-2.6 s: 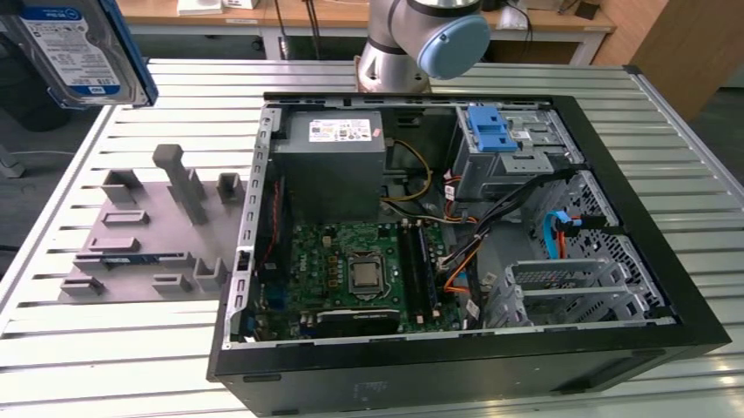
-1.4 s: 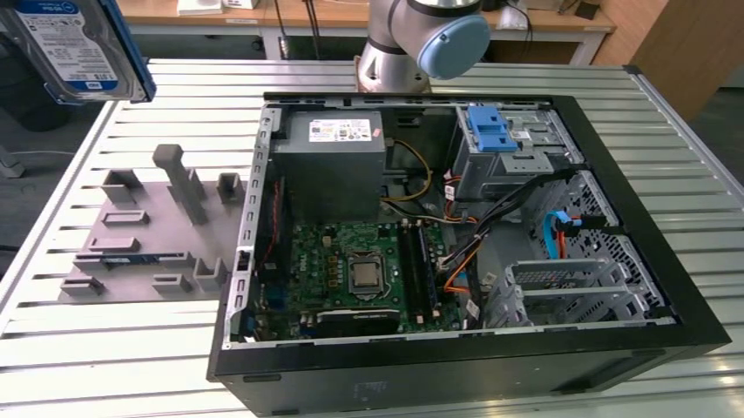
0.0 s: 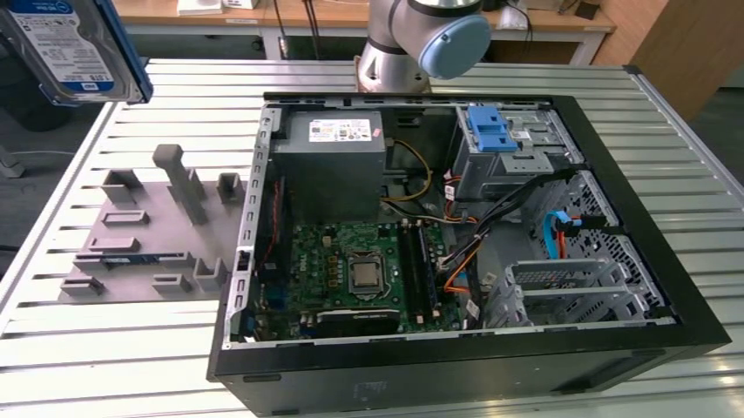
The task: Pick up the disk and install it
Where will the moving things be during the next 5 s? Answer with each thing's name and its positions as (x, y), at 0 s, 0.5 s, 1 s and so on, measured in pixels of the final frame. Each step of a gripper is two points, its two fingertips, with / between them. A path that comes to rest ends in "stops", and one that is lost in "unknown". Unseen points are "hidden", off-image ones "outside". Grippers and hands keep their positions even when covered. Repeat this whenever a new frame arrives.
hard disk in blue caddy: (71, 37) (71, 36) (72, 35) (72, 36) (72, 37) (72, 37) (74, 37) (78, 38) (81, 38) stops
gripper: outside/(7, 9) outside/(5, 6) outside/(7, 6) outside/(8, 7) outside/(7, 9) outside/(7, 9) outside/(7, 9) outside/(7, 9) outside/(14, 9) outside/(23, 9) outside/(26, 10)

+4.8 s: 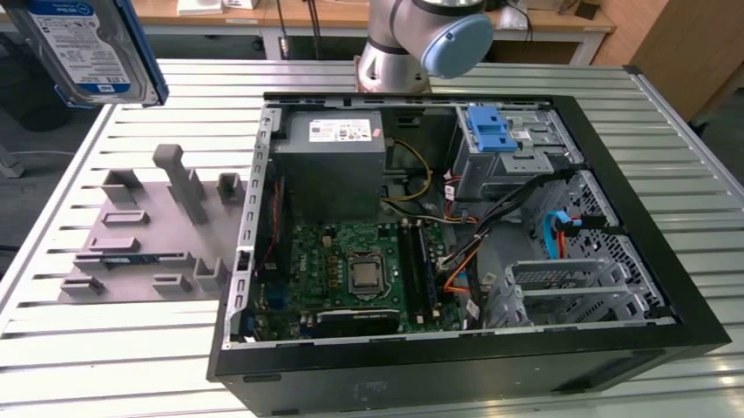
hard disk in blue caddy: (87, 38) (86, 38) (84, 37) (81, 39) (77, 48) (76, 53) (78, 56) (83, 57) (89, 58) (94, 59) (100, 60)
gripper: outside/(26, 10) outside/(24, 6) outside/(20, 1) outside/(14, 6) (21, 0)/(5, 14) (14, 6)/outside (19, 8)/(2, 22) (32, 8)/(16, 22) (44, 8)/(28, 23) stops

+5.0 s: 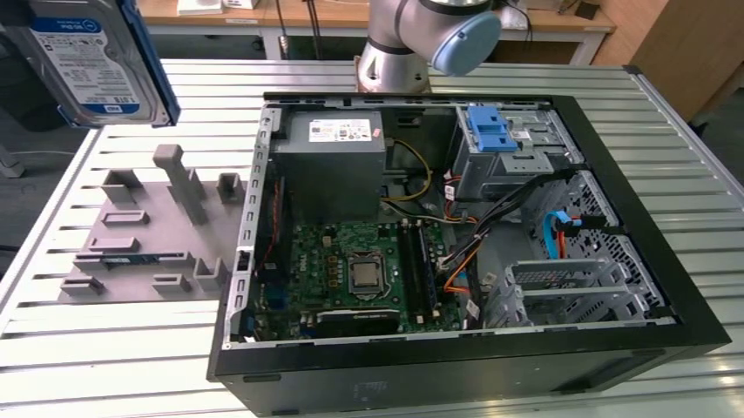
hard disk in blue caddy: (100, 60) (99, 63) (99, 63) (102, 63) (106, 63) (112, 63) (117, 63) (123, 63) (127, 63) (132, 63) (136, 63)
gripper: (43, 11)/(27, 26) (41, 14)/(25, 28) (41, 14)/(25, 29) (44, 14)/(28, 29) (49, 14)/(33, 29) (56, 14)/(41, 29) (62, 14)/(47, 29) (68, 14)/(54, 29) (73, 14)/(59, 29) (78, 14)/(64, 29) (83, 14)/(69, 29)

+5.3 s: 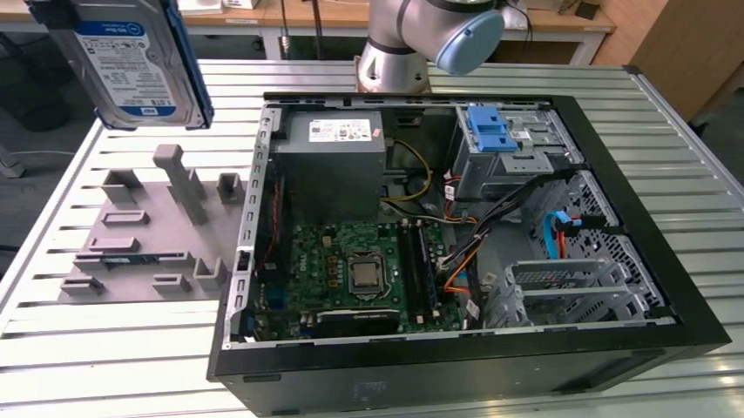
hard disk in blue caddy: (138, 63) (143, 63) (147, 63) (152, 63) (156, 63) (161, 63) (165, 63) (169, 63) (173, 63) (177, 63) (181, 63)
gripper: (85, 14)/(72, 29) (90, 15)/(77, 29) (95, 15)/(82, 29) (100, 15)/(87, 30) (105, 15)/(92, 30) (110, 15)/(98, 30) (115, 15)/(103, 30) (119, 15)/(108, 30) (124, 15)/(112, 30) (128, 15)/(117, 30) (133, 15)/(122, 30)

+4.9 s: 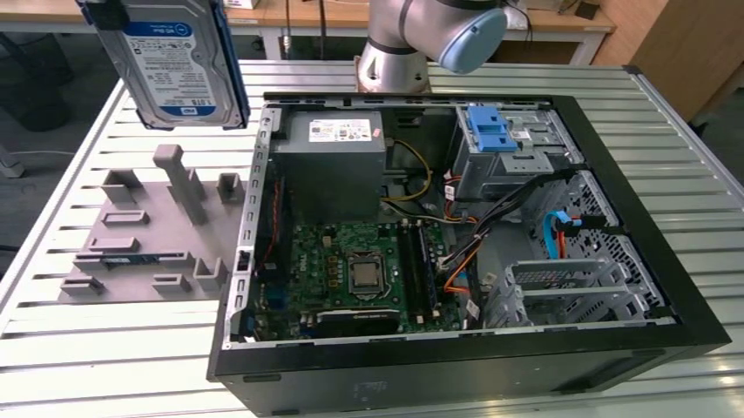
hard disk in blue caddy: (180, 63) (184, 63) (189, 63) (193, 63) (198, 63) (203, 63) (208, 63) (213, 63) (217, 62) (222, 62) (226, 62)
gripper: (132, 15)/(121, 30) (137, 15)/(126, 30) (142, 16)/(132, 30) (147, 16)/(137, 30) (152, 16)/(143, 30) (159, 16)/(149, 30) (163, 16)/(155, 30) (168, 16)/(159, 31) (173, 16)/(164, 31) (178, 16)/(170, 31) (184, 16)/(176, 31)

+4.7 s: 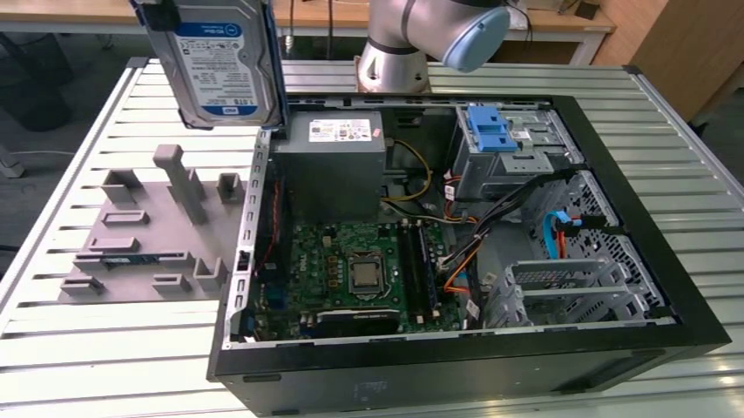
hard disk in blue caddy: (223, 62) (228, 62) (233, 62) (238, 62) (243, 62) (248, 62) (253, 62) (257, 62) (261, 62) (266, 62) (272, 62)
gripper: (180, 16)/(172, 31) (186, 16)/(178, 31) (191, 16)/(184, 31) (196, 17)/(189, 31) (203, 17)/(197, 31) (208, 17)/(201, 31) (213, 17)/(206, 31) (218, 17)/(212, 31) (223, 17)/(217, 31) (229, 17)/(223, 32) (236, 18)/(231, 32)

